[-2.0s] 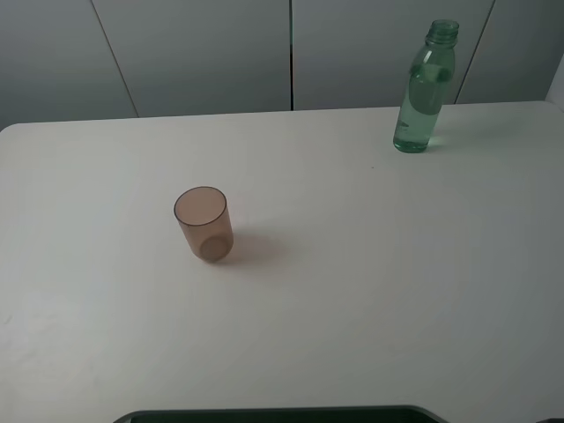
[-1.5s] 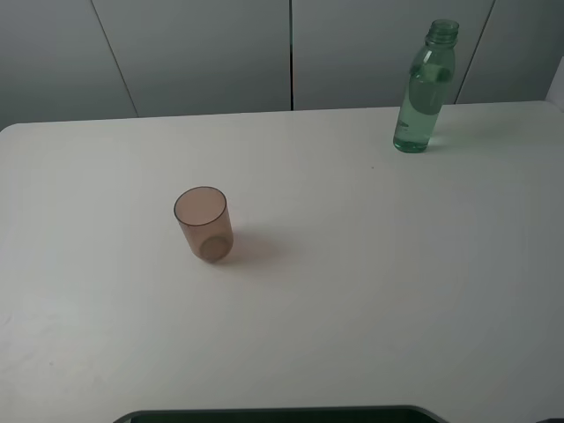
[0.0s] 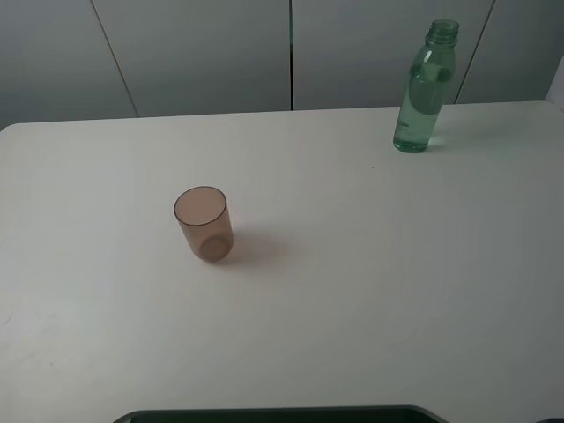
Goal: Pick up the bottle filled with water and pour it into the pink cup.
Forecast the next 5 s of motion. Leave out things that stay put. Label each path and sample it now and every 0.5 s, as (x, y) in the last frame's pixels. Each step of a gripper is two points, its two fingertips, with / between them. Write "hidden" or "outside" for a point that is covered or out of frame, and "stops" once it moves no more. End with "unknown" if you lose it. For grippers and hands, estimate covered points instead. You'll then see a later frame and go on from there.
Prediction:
green transparent water bottle: (426, 89) (426, 89) (426, 89) (426, 89) (426, 89) (426, 89) (426, 89) (424, 88) (422, 88) (429, 56) (442, 39)
black robot gripper: outside (452, 37)/(516, 37) (423, 72)/(483, 72) (399, 93)/(456, 92) (392, 93)/(449, 89) (388, 93)/(446, 88) (387, 87)/(444, 82) (393, 85)/(439, 80) (396, 85)/(438, 80) (404, 47)/(449, 43) (418, 25)/(468, 24)

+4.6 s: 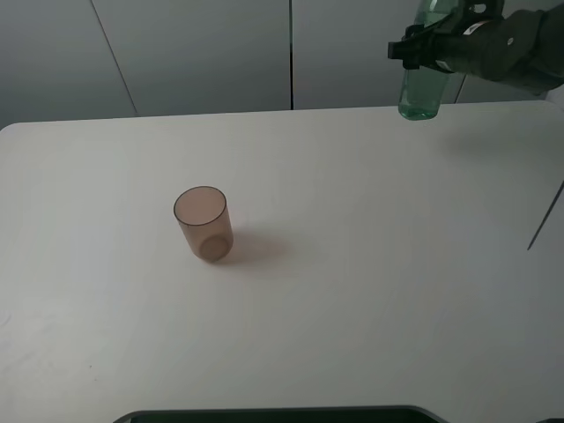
green transparent water bottle: (432, 44) (444, 39) (397, 90) (379, 95) (333, 110) (297, 148) (287, 144) (288, 141) (278, 144) (280, 138) (281, 136)
black robot gripper: (407, 33)/(453, 30) (418, 26)/(471, 25) (347, 97)/(426, 91) (329, 116)/(415, 97) (294, 134)/(360, 104) (274, 167)/(315, 133) (279, 169)/(300, 128) (282, 174)/(289, 118) (272, 174)/(277, 118) (275, 170)/(278, 112) (277, 168)/(277, 110)

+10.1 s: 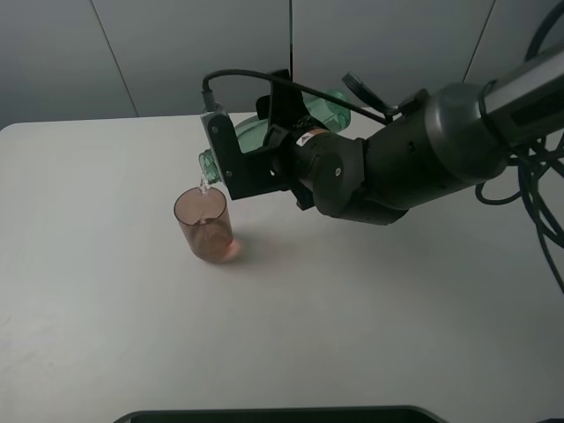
green transparent water bottle: (277, 136) (277, 136) (277, 136) (279, 134) (280, 130) (276, 125) (274, 123) (272, 122) (270, 121) (268, 120) (265, 119)
black robot gripper: (282, 164)/(265, 110) (282, 164)/(266, 110) (282, 164)/(266, 110) (285, 162)/(269, 108) (285, 158)/(269, 104) (281, 153)/(266, 99) (279, 151)/(263, 97) (278, 150)/(261, 96) (277, 149)/(258, 96) (276, 148)/(255, 95) (275, 146)/(252, 94)

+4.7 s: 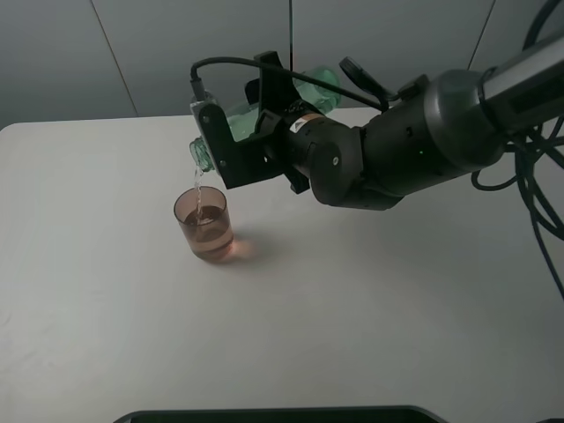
green transparent water bottle: (267, 120) (264, 118) (264, 116) (265, 114) (275, 98) (323, 54) (396, 48) (458, 64) (464, 85) (470, 91) (471, 92)
black robot gripper: (276, 147)/(254, 94) (274, 145)/(250, 93) (268, 145)/(257, 91) (263, 145)/(263, 88) (260, 128)/(284, 75) (295, 74)/(343, 42) (371, 41)/(420, 39) (427, 61)/(474, 59) (434, 85)/(478, 82) (436, 72)/(493, 69) (461, 15)/(522, 14)

